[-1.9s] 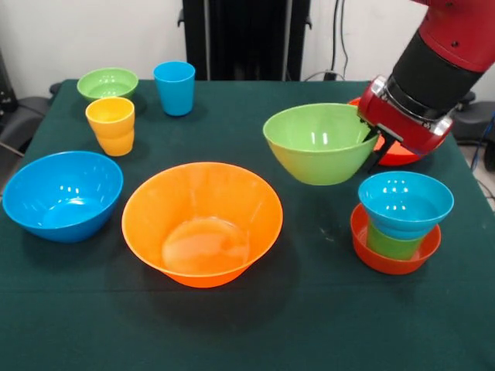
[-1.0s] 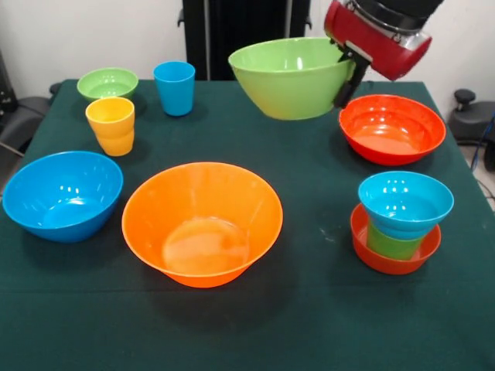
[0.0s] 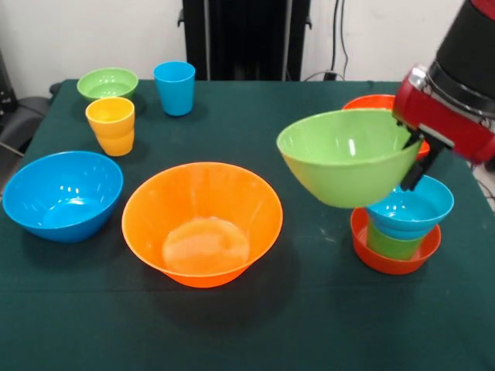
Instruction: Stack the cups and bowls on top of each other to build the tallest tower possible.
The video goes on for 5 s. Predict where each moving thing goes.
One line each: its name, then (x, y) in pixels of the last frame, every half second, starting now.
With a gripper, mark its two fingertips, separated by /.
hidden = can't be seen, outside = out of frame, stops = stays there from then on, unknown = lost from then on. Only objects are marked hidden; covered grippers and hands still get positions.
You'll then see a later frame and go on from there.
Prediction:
large green bowl: (350, 157) (370, 158) (404, 147) (431, 140) (441, 134) (439, 134) (431, 146) (428, 152) (427, 151) (425, 152) (406, 167)
gripper: (399, 183)/(399, 183) (414, 196)/(414, 196) (446, 183)/(446, 183) (477, 174)/(477, 174) (490, 168)/(490, 168) (487, 166)/(487, 166) (468, 185)/(468, 185) (467, 189)/(467, 189) (465, 187)/(465, 187) (461, 192)/(461, 192) (447, 208)/(447, 208)

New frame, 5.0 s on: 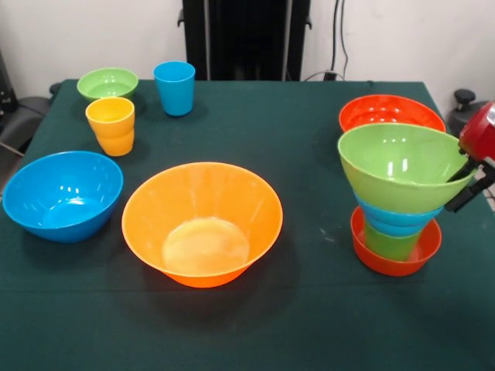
gripper: (446, 208)/(446, 208) (443, 213)/(443, 213) (445, 215)/(445, 215) (455, 213)/(455, 213) (452, 205)/(452, 205) (450, 203)/(450, 203) (448, 204)/(448, 204) (443, 205)/(443, 205) (454, 218)/(424, 196) (457, 220)/(427, 197) (464, 217)/(434, 195)

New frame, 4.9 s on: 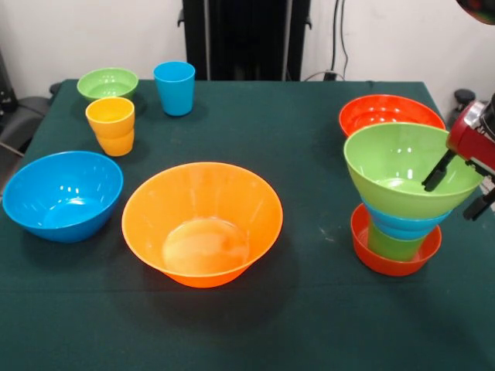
large green bowl: (413, 169) (414, 169) (410, 169) (406, 167) (405, 165) (408, 164) (418, 158) (418, 154) (408, 152) (387, 153) (391, 154)
small blue bowl: (406, 206) (406, 206) (407, 204) (405, 201) (405, 198) (407, 197) (412, 192) (412, 188) (404, 186) (387, 187) (388, 188)
green cup: (396, 231) (396, 231) (397, 231) (396, 229) (396, 228) (398, 228) (400, 226) (398, 224) (392, 223) (384, 224) (384, 225)
gripper: (464, 218)/(433, 196) (472, 208)/(440, 186) (480, 188)/(446, 166) (478, 165)/(445, 144) (475, 151)/(442, 132) (490, 163)/(456, 146) outside/(478, 154) outside/(483, 151) outside/(486, 144) outside/(468, 136) (479, 154)/(443, 137)

